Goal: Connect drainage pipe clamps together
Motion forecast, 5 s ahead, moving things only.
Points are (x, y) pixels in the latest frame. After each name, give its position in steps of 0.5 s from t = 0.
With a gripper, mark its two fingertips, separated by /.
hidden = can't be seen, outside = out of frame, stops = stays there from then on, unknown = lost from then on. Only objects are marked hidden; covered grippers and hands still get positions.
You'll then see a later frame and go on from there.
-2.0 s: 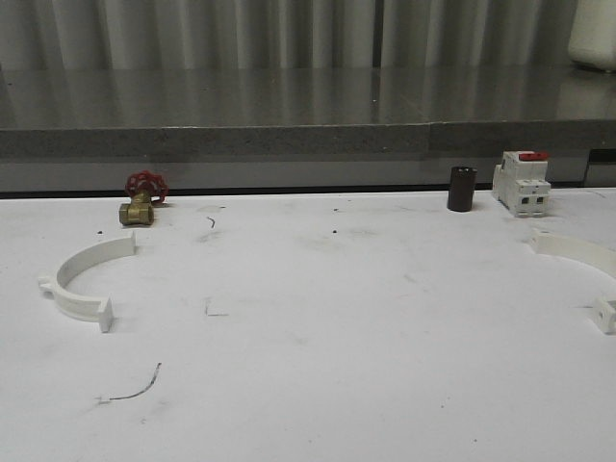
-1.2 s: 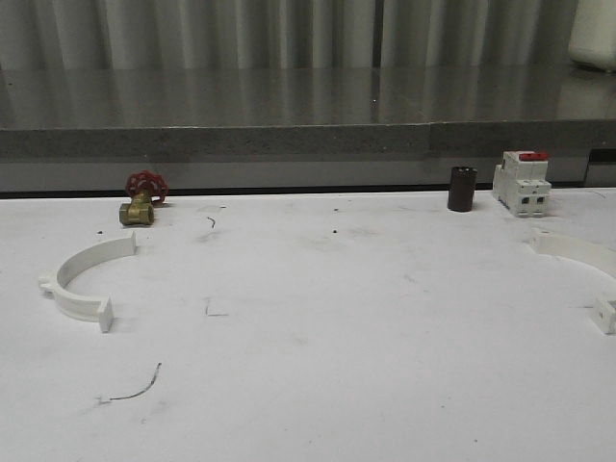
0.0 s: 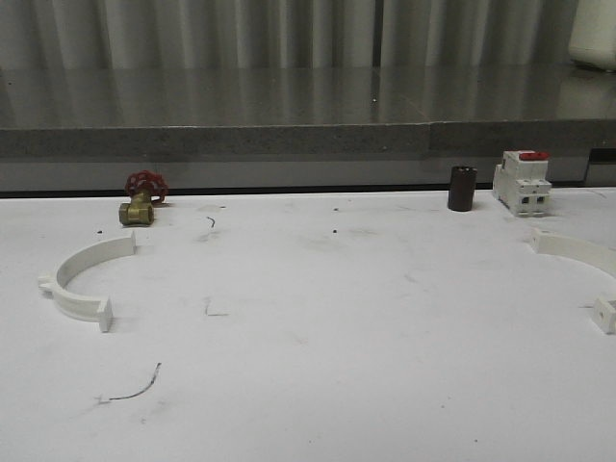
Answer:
white half-ring pipe clamp: (87, 281) (87, 281) (87, 281) (87, 281) (90, 282) (134, 249) (270, 234) (320, 263) (331, 274) (341, 285) (343, 288)
robot's left gripper: outside outside outside/(15, 183) (8, 271)/(69, 273) (49, 293)/(86, 291) (70, 268)/(88, 267) (233, 237)/(250, 238) (301, 259)/(319, 258) (297, 266)/(315, 265) (297, 285)/(318, 284) (296, 284)/(325, 282)

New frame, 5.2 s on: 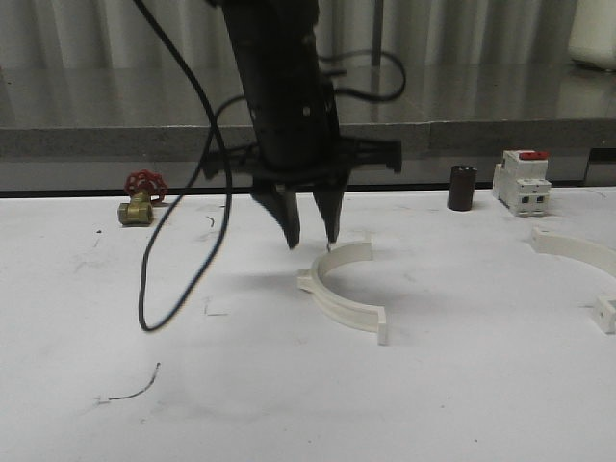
white half-ring pipe clamp: (591, 278) (591, 278) (591, 278) (591, 278) (591, 278) (591, 278) (591, 278) (590, 279) (583, 277) (535, 257) (456, 244)
robot's left gripper: (301, 239)/(330, 239) (163, 20)/(190, 20) outside outside stops
robot's right gripper: outside outside outside outside outside outside outside outside outside (576, 249)/(601, 250) (469, 242)/(493, 246)

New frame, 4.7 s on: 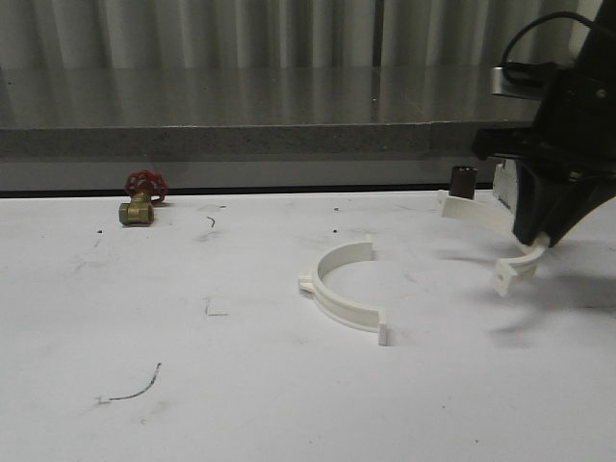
white half-ring pipe clamp: (496, 242) (430, 245) (421, 263) (419, 270) (420, 273) (415, 277) (414, 286) stops
robot's right gripper: (527, 241)/(551, 243) (450, 247)/(474, 251) (439, 269)/(462, 272) (440, 268)/(463, 272) (443, 275)/(466, 279) (438, 276)/(461, 280) (434, 275)/(464, 280) (427, 272)/(460, 278) (442, 149)/(474, 154) outside outside

